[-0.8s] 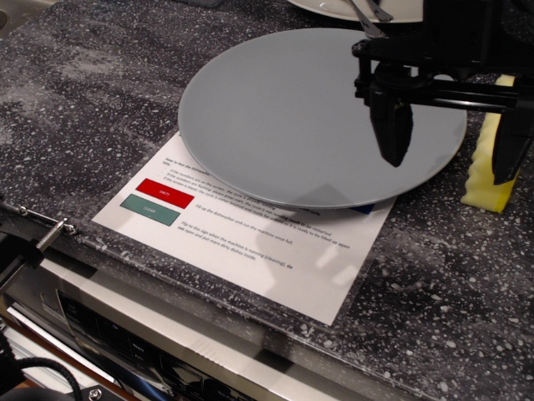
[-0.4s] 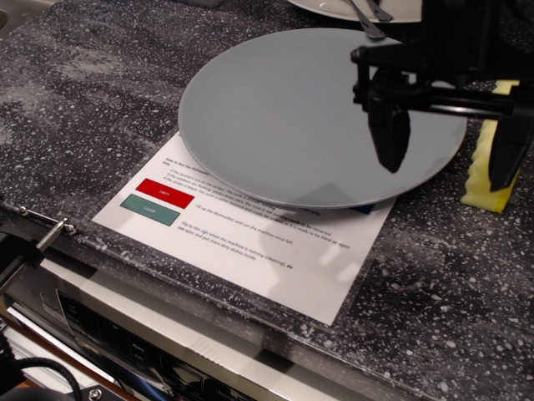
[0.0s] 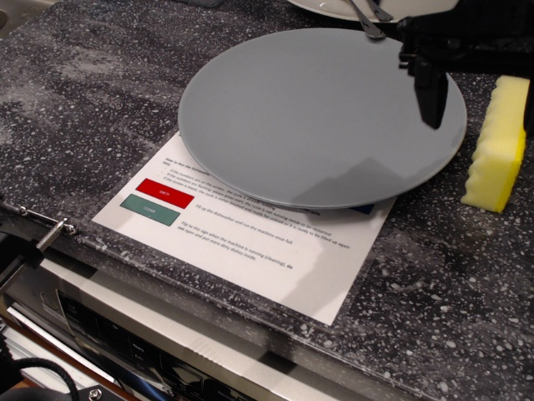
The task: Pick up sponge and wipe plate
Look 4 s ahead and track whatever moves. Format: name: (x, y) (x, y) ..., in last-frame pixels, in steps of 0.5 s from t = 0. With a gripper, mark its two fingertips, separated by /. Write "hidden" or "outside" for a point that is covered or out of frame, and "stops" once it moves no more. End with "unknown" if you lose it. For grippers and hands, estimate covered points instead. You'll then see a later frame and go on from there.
yellow sponge: (499, 144) (499, 144) (499, 144) (499, 144) (496, 146) (492, 133) (466, 123) (434, 115) (380, 88)
black robot gripper: (435, 129)/(531, 141) (458, 123)/(532, 136) (481, 118)/(532, 131) (481, 121)/(532, 135) (475, 136)/(527, 145) (480, 125)/(516, 130) (458, 113)/(487, 116) (428, 104)/(455, 107) (375, 78)/(400, 79)

